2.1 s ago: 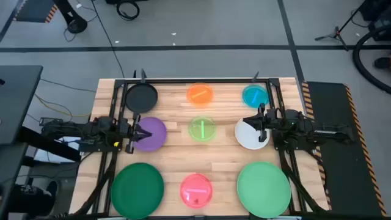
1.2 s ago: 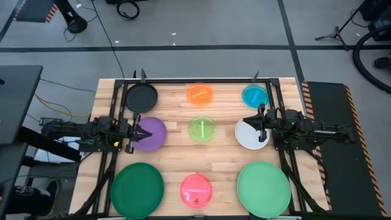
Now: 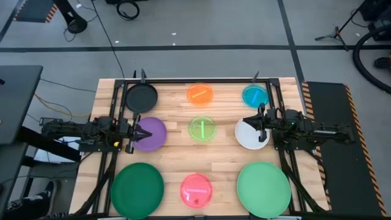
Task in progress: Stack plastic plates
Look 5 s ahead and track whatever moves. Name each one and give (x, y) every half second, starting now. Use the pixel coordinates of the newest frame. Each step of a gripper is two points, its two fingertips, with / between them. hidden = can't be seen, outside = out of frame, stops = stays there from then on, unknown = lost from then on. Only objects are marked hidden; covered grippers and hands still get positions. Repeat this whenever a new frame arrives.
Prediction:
robot's right gripper: (243, 119)/(243, 119) (243, 119)/(243, 119) (243, 119)/(243, 119) (243, 119)/(243, 119) (243, 119)/(243, 119) (243, 119)/(243, 119) (243, 119)/(243, 119) (243, 119)/(243, 119) (244, 115)/(244, 114) (263, 96)/(263, 95) (248, 111)/(248, 111)

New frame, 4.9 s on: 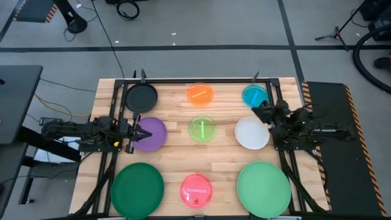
robot's right gripper: (251, 109)/(251, 108) (239, 119)/(239, 119) (222, 139)/(222, 139) (202, 165)/(202, 164) (203, 192)/(204, 187) (206, 196)/(208, 190) (233, 185)/(237, 181) (231, 183)/(236, 179) (231, 180)/(239, 174) (239, 186)/(246, 180) (236, 189)/(244, 184)

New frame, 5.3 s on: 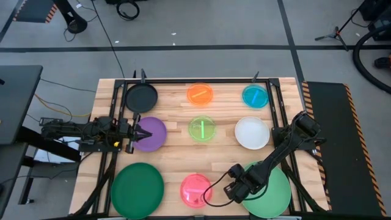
large light green plate: (264, 189) (255, 187) (246, 185) (221, 163) (197, 142) (180, 129) (192, 123) (198, 131) (198, 138) (196, 138) (193, 137)
robot's left gripper: (152, 135)/(152, 136) (152, 135)/(152, 136) (152, 135)/(152, 136) (152, 135)/(152, 136) (152, 135)/(152, 136) (152, 134)/(152, 135) (149, 131)/(149, 132) (152, 124)/(151, 126) (168, 125)/(170, 133) (165, 109)/(172, 116) (172, 113)/(179, 119)
robot's right gripper: (235, 190)/(242, 186) (236, 190)/(238, 188) (226, 199)/(227, 198) (207, 182)/(207, 182) (204, 161)/(204, 160) (197, 149)/(197, 149) (213, 140)/(212, 140) (217, 149)/(217, 149) (217, 156)/(217, 156) (218, 153)/(217, 152) (211, 147)/(211, 147)

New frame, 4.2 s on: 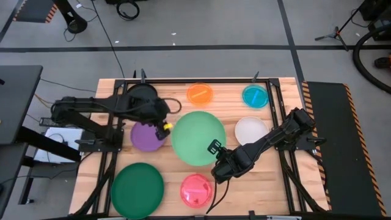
large light green plate: (199, 139) (195, 137) (191, 136) (188, 134) (189, 134) (183, 136) (159, 152) (135, 173) (134, 179) (134, 183) (136, 183)
robot's left gripper: (165, 117)/(170, 126) (167, 110)/(174, 117) (171, 113)/(178, 119) (170, 111)/(177, 117) (172, 115)/(174, 117) (170, 117)/(170, 117) (155, 130)/(156, 130) (135, 151)/(134, 152) (138, 155)/(138, 155) (146, 161)/(145, 162) (147, 162)/(146, 162)
robot's right gripper: (220, 154)/(219, 154) (214, 150)/(213, 150) (211, 145)/(211, 145) (210, 150)/(209, 149) (209, 148)/(209, 148) (210, 151)/(208, 148) (214, 158)/(209, 151) (219, 169)/(214, 161) (216, 166)/(211, 158) (217, 170)/(212, 162) (218, 171)/(212, 163)

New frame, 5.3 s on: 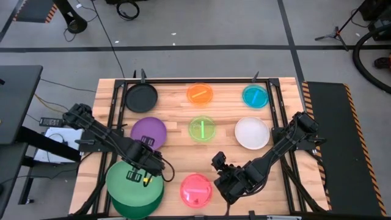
large light green plate: (134, 183) (133, 190) stops
purple plate: (148, 134) (148, 134) (148, 134) (148, 134) (148, 134) (148, 134) (148, 134) (148, 134) (147, 130) (143, 137) (138, 153)
robot's left gripper: (144, 160)/(144, 161) (140, 164)/(140, 165) (141, 160)/(140, 165) (152, 158)/(151, 164) (157, 141)/(159, 146) (155, 145)/(157, 151) (154, 141)/(158, 152) (152, 141)/(156, 151) (153, 145)/(154, 147) (148, 139)/(148, 140) (138, 172)/(138, 172)

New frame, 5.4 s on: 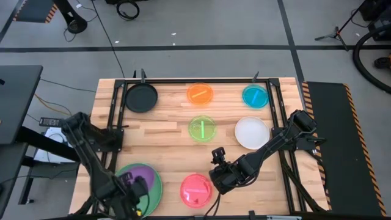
purple plate: (134, 183) (134, 186) (135, 188) (135, 190) stops
robot's left gripper: (137, 200)/(137, 201) (139, 212)/(139, 213) (136, 208)/(136, 209) (139, 205)/(139, 208) (141, 200)/(143, 207) (162, 154)/(163, 160) (150, 120)/(152, 125) (144, 109)/(148, 115) (146, 106)/(151, 113) (146, 111)/(148, 114) (144, 114)/(144, 115)
robot's right gripper: (215, 172)/(212, 162) (215, 172)/(212, 162) (215, 172)/(212, 162) (215, 172)/(212, 162) (215, 172)/(212, 162) (214, 173)/(211, 162) (215, 177)/(212, 167) (216, 181)/(214, 171) (218, 186)/(217, 175) stops

